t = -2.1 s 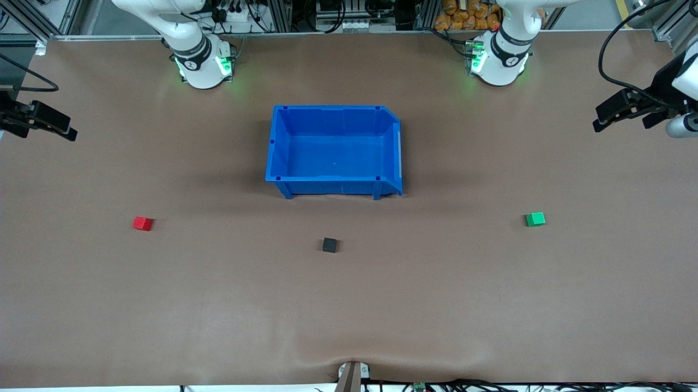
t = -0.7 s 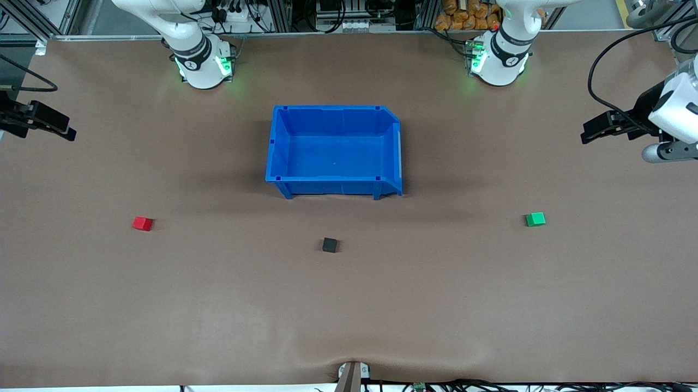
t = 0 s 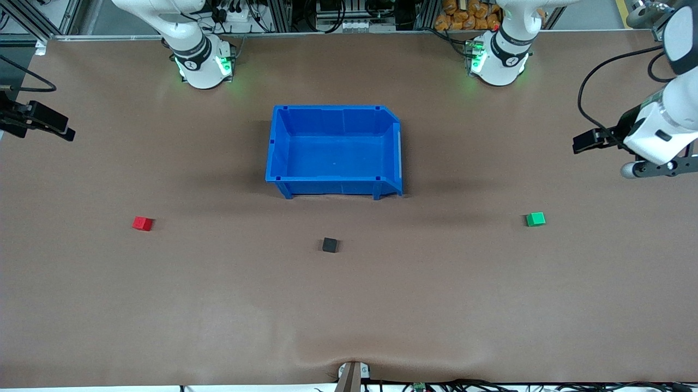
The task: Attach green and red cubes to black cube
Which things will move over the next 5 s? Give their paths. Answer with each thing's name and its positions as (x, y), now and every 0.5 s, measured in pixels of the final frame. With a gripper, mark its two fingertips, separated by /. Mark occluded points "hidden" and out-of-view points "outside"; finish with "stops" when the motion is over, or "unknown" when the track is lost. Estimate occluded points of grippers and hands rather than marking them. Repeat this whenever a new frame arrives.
left gripper: (73, 140)/(74, 132) (72, 141)/(73, 133) (73, 142)/(74, 134) (75, 146)/(76, 138) (74, 149)/(76, 140) (72, 150)/(74, 141) (76, 153)/(77, 145) (79, 157)/(80, 149) (84, 162)/(85, 155) (86, 167)/(87, 160) (90, 172)/(91, 165)
right gripper: (573, 145)/(575, 154) (561, 157)/(563, 166) (552, 168)/(554, 177) (543, 179)/(546, 188) (541, 191)/(543, 199) (539, 202)/(541, 211) (536, 210)/(538, 219) (533, 217)/(535, 225) (530, 218)/(532, 226) stops

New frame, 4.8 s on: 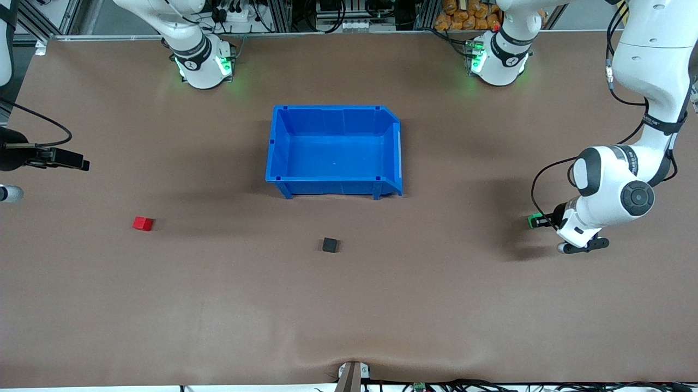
green cube: (536, 219) (527, 228) (518, 236) (484, 242) (456, 246) (432, 249) (408, 251) (390, 252) (369, 253) (351, 251) (344, 248)
left gripper: (88, 170)/(89, 162) (92, 176)/(93, 169) (96, 183)/(97, 175) (104, 191)/(105, 184) (109, 197)/(110, 190) (112, 201)/(113, 194) (115, 203)/(116, 197) (117, 207)/(118, 200) (117, 211)/(118, 205) (121, 214)/(122, 208) (122, 218)/(123, 211)
right gripper: (530, 219)/(532, 228) (525, 225)/(525, 236) (520, 231)/(517, 245) (488, 236)/(481, 251) (460, 239)/(455, 255) (436, 241)/(433, 257) (413, 243)/(410, 259) (394, 244)/(392, 260) (374, 245)/(371, 260) (355, 243)/(352, 259) (348, 241)/(345, 257)

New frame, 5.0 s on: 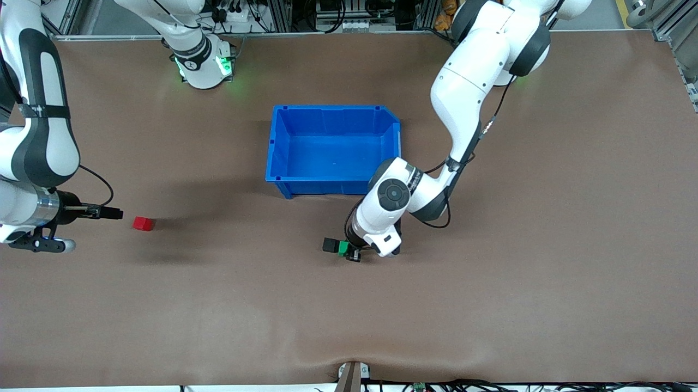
left gripper: (122, 218)/(123, 211) (126, 221)/(128, 214) (130, 224)/(131, 218) (132, 226)/(134, 219) (135, 227)/(136, 221) (138, 229)/(139, 222) (141, 229)/(142, 223) (143, 230)/(144, 223) stops
right gripper: (348, 241)/(345, 257) (347, 241)/(344, 257) (349, 235)/(349, 252) (359, 234)/(359, 257) (369, 232)/(369, 263) (384, 229)/(383, 267) (437, 218)/(430, 257) (496, 201)/(478, 238) (540, 183)/(521, 213) (570, 167)/(558, 191) (600, 151)/(595, 169)

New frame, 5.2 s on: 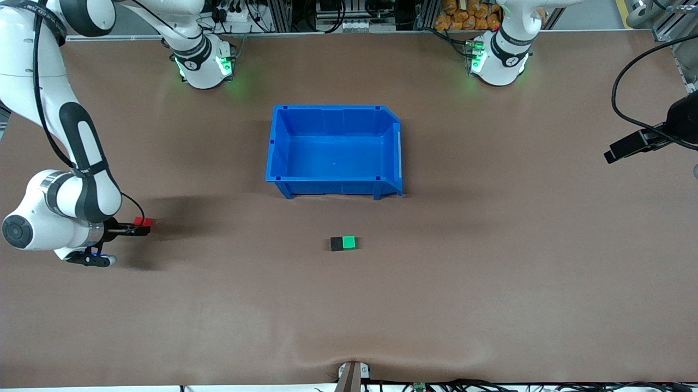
red cube: (143, 223) (143, 223) (143, 223) (143, 223) (145, 222) (151, 223) (160, 223) (167, 223) (175, 224) (183, 224) (194, 224)
left gripper: (148, 233)/(147, 222) (149, 233)/(147, 222) (147, 233)/(146, 222) (146, 232)/(145, 221) (147, 231)/(144, 220) (153, 231)/(149, 220) (162, 232)/(156, 219) (169, 232)/(163, 218) (177, 232)/(171, 218) (185, 232)/(179, 218) (196, 232)/(189, 218)
right gripper: (610, 146)/(606, 162) (601, 132)/(599, 151) (604, 114)/(603, 136) (604, 104)/(603, 126) (607, 97)/(606, 120) stops

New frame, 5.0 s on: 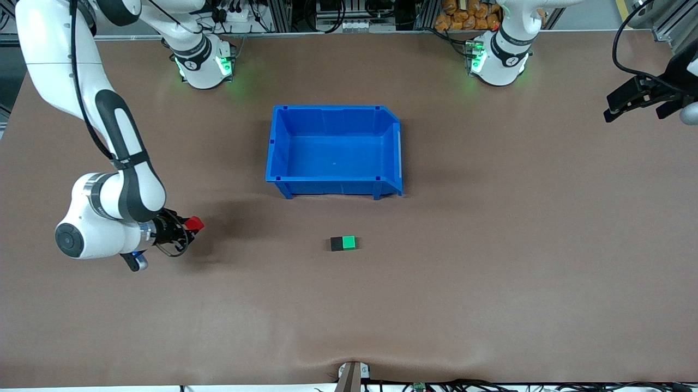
red cube: (194, 224) (208, 226) (216, 228) (226, 228) (235, 228) (246, 231) (256, 233) (265, 236) (273, 239) (281, 243) (288, 247)
left gripper: (196, 232)/(190, 218) (209, 234)/(204, 220) (217, 235)/(212, 221) (227, 235)/(222, 221) (236, 236)/(232, 222) (246, 238)/(243, 224) (256, 241)/(254, 226) (265, 244)/(263, 229) (272, 247)/(271, 233) (280, 250)/(279, 236) (287, 254)/(286, 239)

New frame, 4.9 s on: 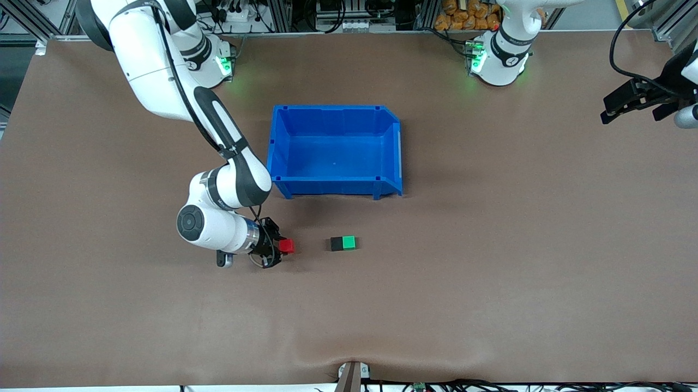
red cube: (286, 246) (293, 248) (302, 249) (308, 248) (314, 246) (319, 245) stops
left gripper: (285, 254)/(284, 238) (292, 256)/(291, 241) (301, 257)/(300, 242) (307, 256)/(306, 240) (313, 254)/(311, 239) (318, 253)/(317, 237) (320, 253)/(319, 238) (322, 253)/(321, 238) (323, 255)/(322, 238) (323, 258)/(323, 235) (324, 261)/(323, 233)
right gripper: (603, 100)/(602, 123) (603, 100)/(602, 123) (603, 100)/(602, 123) (602, 101)/(601, 124) (601, 102)/(600, 125) (600, 103)/(599, 126) (599, 106)/(597, 128) (597, 108)/(596, 130) (595, 109)/(594, 132) (593, 111)/(592, 133) (590, 112)/(589, 134)

